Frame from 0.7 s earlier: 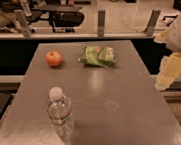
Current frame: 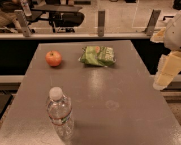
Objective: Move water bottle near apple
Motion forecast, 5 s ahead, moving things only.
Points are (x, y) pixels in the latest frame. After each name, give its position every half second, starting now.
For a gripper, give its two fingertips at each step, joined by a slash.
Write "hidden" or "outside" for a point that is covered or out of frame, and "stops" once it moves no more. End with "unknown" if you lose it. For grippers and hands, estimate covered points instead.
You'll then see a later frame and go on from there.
clear plastic water bottle: (60, 114) (60, 114) (60, 114) (60, 114) (60, 114) (60, 114) (60, 114) (60, 114) (61, 105) (60, 88) (55, 63)
robot gripper with yellow fingers: (157, 88)/(151, 40) (139, 97)/(129, 45) (121, 106)/(108, 51) (102, 117)/(87, 57) (83, 131)/(65, 65) (73, 140)/(55, 72) (69, 144)/(50, 77) (60, 135)/(49, 90) (57, 118)/(52, 88) (54, 96)/(53, 73) (48, 69)/(49, 49)

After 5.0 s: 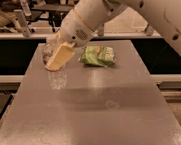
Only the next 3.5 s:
clear plastic water bottle: (55, 63) (51, 57) (48, 51) (52, 55) (55, 58) (56, 57) stops
robot gripper with yellow fingers: (48, 69)/(49, 49) (44, 62)/(46, 44) (40, 55)/(42, 39) (45, 58)/(46, 43) (48, 61)/(50, 46) (50, 60)/(51, 46) (51, 64)/(51, 43) (53, 68)/(51, 40)

